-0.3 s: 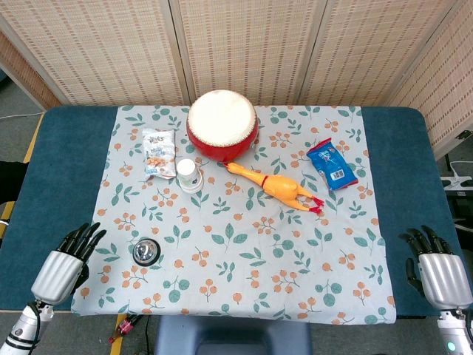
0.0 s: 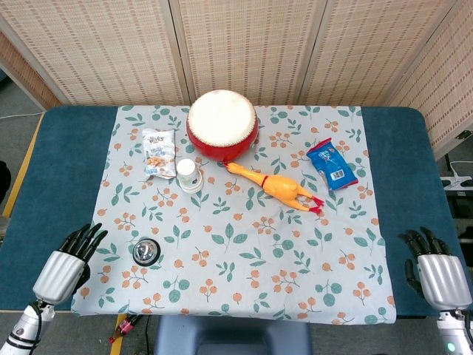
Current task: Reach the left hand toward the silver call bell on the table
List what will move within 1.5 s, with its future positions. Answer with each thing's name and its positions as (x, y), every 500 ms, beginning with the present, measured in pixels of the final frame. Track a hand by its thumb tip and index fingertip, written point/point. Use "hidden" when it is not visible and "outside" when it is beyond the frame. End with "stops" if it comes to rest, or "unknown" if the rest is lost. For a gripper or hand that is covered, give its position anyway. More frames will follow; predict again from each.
left robot hand: (88, 267)/(106, 231) (116, 267)/(137, 234) (149, 271)/(169, 245) (144, 271)/(166, 243)

